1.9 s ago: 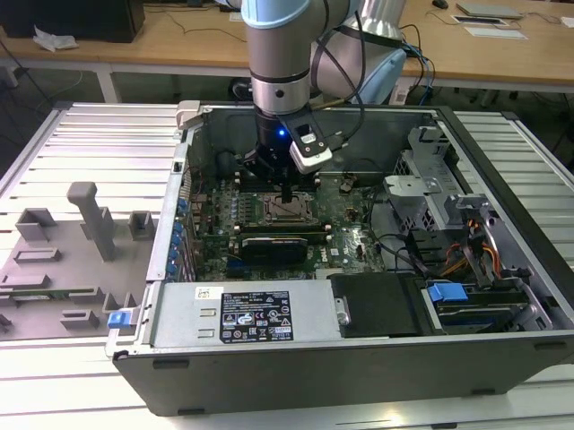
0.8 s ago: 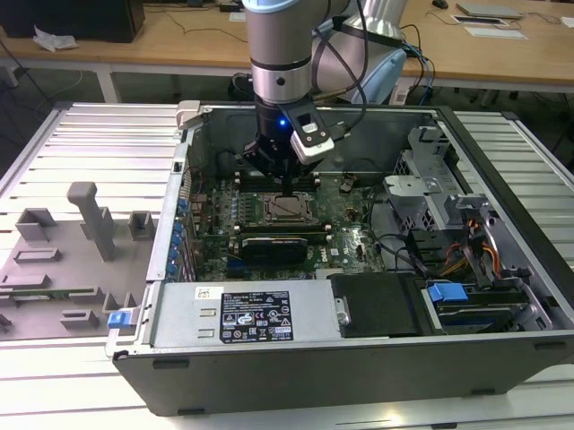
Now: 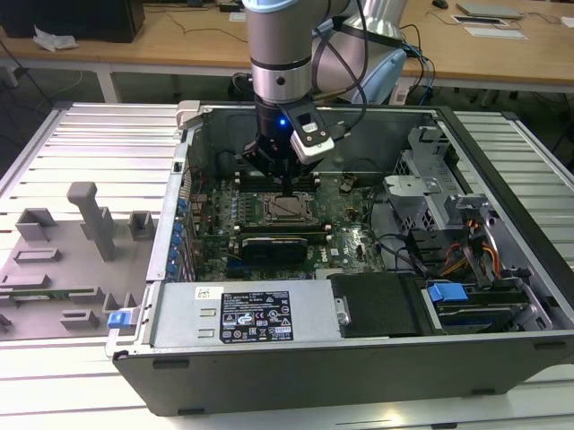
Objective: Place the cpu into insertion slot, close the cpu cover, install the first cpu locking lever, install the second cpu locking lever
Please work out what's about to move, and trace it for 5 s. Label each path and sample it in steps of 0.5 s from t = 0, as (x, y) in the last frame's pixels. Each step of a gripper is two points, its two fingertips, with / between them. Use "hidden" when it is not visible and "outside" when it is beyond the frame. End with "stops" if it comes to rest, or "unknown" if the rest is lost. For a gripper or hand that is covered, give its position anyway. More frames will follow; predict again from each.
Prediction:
gripper: (288, 193)/(288, 193) (288, 193)/(288, 193) (289, 197)/(288, 197) (290, 204)/(289, 204) (290, 204)/(290, 204) (291, 211)/(290, 211) (289, 211)/(289, 211) (287, 211)/(286, 211) (285, 214)/(284, 214) stops

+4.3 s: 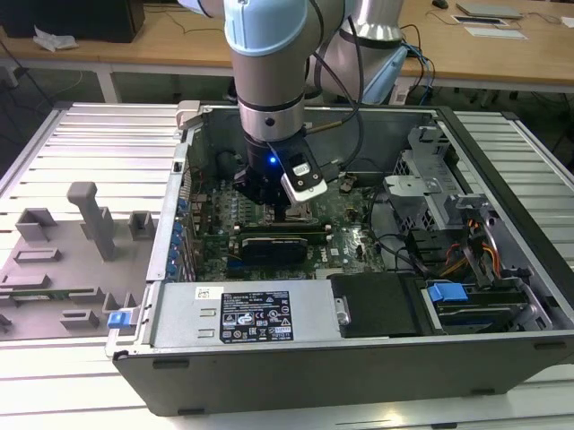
gripper: (281, 218)/(281, 218) (281, 217)/(281, 217) (279, 216)/(279, 216) (278, 216)/(278, 216) (276, 218)/(276, 218) (270, 220)/(270, 220) (267, 220)/(266, 220) stops

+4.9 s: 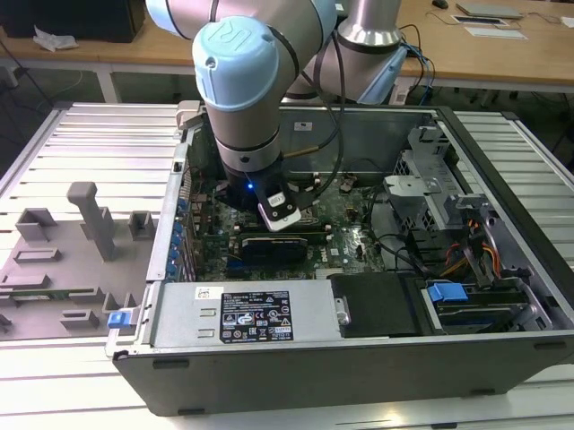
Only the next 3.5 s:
gripper: (264, 219)/(264, 219) (264, 217)/(264, 217) (265, 209)/(264, 209) (275, 208)/(275, 208) (287, 208)/(286, 208) (287, 202)/(287, 202) stops

